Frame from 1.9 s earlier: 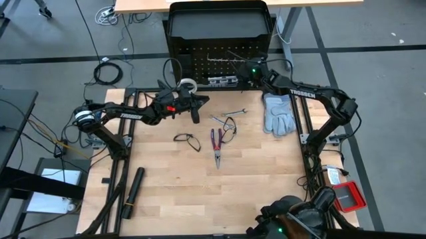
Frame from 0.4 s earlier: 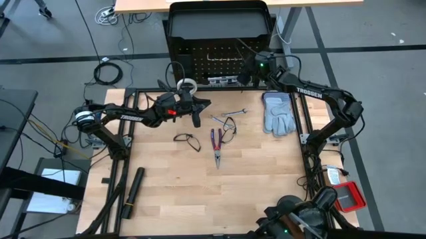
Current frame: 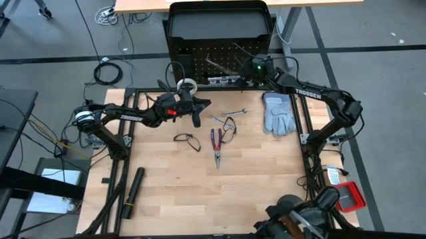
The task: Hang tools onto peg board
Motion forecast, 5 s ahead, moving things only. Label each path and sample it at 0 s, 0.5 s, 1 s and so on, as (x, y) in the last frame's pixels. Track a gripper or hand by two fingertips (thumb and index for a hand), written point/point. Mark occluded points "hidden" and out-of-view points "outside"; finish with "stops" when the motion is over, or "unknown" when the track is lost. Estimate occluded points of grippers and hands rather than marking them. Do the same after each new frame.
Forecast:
robot's left gripper: (210, 100)/(211, 102) (211, 103)/(212, 105) (216, 100)/(216, 102) (220, 89)/(222, 93) (223, 84)/(226, 88) (218, 78)/(221, 83) (207, 74)/(211, 78) (185, 75)/(189, 78) (179, 75)/(183, 78) stops
robot's right gripper: (239, 65)/(242, 60) (229, 71)/(233, 65) (236, 58)/(242, 52) (251, 74)/(258, 71) (255, 94)/(260, 93) (239, 93)/(242, 90) (224, 87)/(227, 85) (219, 84)/(223, 82) (223, 82)/(226, 82) (228, 80)/(231, 80) (225, 80)/(229, 79)

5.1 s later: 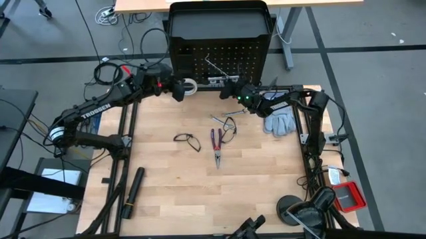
robot's left gripper: (180, 77)/(184, 80) (181, 77)/(185, 80) (183, 81)/(187, 84) (183, 81)/(187, 84) (183, 81)/(187, 84) (183, 81)/(187, 84) (183, 81)/(187, 84) (183, 81)/(187, 84) (183, 81)/(187, 84) (184, 81)/(187, 85) (190, 84)/(193, 87)
robot's right gripper: (224, 81)/(227, 81) (226, 82)/(229, 82) (229, 85)/(232, 85) (232, 83)/(235, 84) (231, 84)/(235, 84) (230, 83)/(233, 83) (229, 85)/(232, 85) (232, 84)/(232, 84) (236, 79)/(236, 79) (240, 74)/(241, 74) (236, 63)/(236, 62)

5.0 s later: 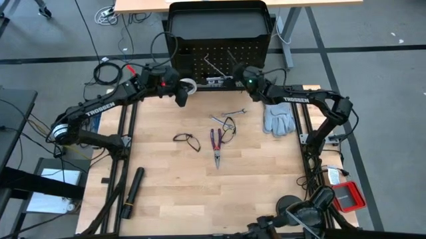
silver metal pegboard rack: (222, 73) (222, 73) (222, 73) (222, 73) (222, 73) (222, 73) (223, 73) (224, 72) (225, 71) (228, 68) (230, 66)
robot's left gripper: (190, 84)/(193, 87) (198, 87)/(201, 91) (225, 90)/(228, 92) (227, 86)/(231, 85) (226, 86)/(230, 86) (222, 83)/(229, 82) (217, 75)/(223, 73) (218, 71)/(221, 70) (221, 69)/(221, 69) (221, 65)/(221, 65) (221, 61)/(221, 60)
robot's right gripper: (236, 63)/(236, 62) (234, 76)/(235, 76) (257, 66)/(257, 66) (269, 64)/(270, 64) (264, 67)/(265, 66) (264, 69)/(266, 67) (263, 69)/(265, 68) (272, 65)/(274, 64) (276, 65)/(277, 65) (281, 65)/(282, 64) (267, 75)/(268, 74)

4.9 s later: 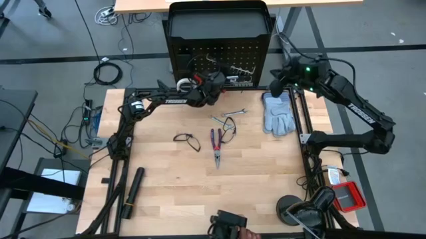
robot's left gripper: (221, 61)/(221, 61) (221, 60)/(221, 60) (223, 60)/(223, 59) (225, 60)/(225, 59) (227, 58)/(228, 57) stops
robot's right gripper: (271, 72)/(271, 71) (256, 73)/(258, 70) (263, 57)/(266, 55) (245, 68)/(246, 67) (247, 83)/(248, 82) (246, 75)/(248, 75) (249, 70)/(251, 70) (248, 71)/(250, 71) (250, 65)/(252, 65) (254, 63)/(255, 63) (253, 61)/(254, 61)

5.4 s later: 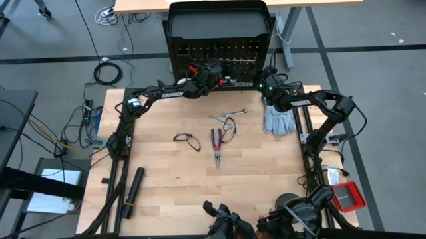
robot's left gripper: (227, 61)/(230, 61) (226, 61)/(229, 61) (226, 59)/(228, 59) (227, 60)/(230, 60) (233, 61)/(236, 62) (235, 65)/(238, 66) (233, 66)/(236, 67) (231, 68)/(234, 69) (218, 82)/(221, 83) (217, 85)/(219, 87) (203, 97)/(205, 99)
robot's right gripper: (253, 64)/(254, 64) (254, 62)/(255, 63) (254, 61)/(255, 61) (253, 61)/(254, 61) (253, 61)/(254, 61) (255, 59)/(256, 59) (251, 61)/(252, 61) (245, 74)/(247, 73) (242, 79)/(244, 78) (239, 87)/(242, 85) (229, 97)/(232, 95)

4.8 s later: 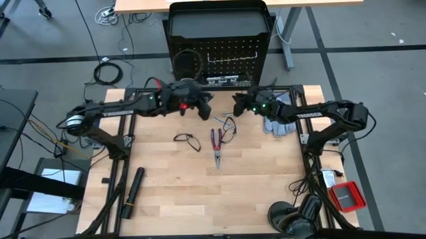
hand on the right: outside outside outside outside outside outside outside (232, 237)/(239, 228) (227, 230)/(233, 220) (226, 220)/(232, 210) (234, 210)/(241, 200)
robot's left gripper: (211, 93)/(213, 95) (195, 102)/(197, 104) (190, 105)/(192, 107) (198, 118)/(199, 121) (199, 126)/(200, 129) (200, 135)/(201, 138) (200, 131)/(201, 134) (194, 122)/(194, 125) (188, 117)/(189, 120) (182, 110)/(184, 112) (181, 108)/(182, 110)
robot's right gripper: (233, 96)/(236, 94) (218, 98)/(221, 95) (202, 92)/(204, 89) (206, 98)/(207, 94) (206, 108)/(208, 104) (206, 110)/(207, 106) (210, 103)/(211, 99) (212, 96)/(214, 90) (204, 91)/(206, 84) (203, 89)/(204, 82) (211, 83)/(213, 76)

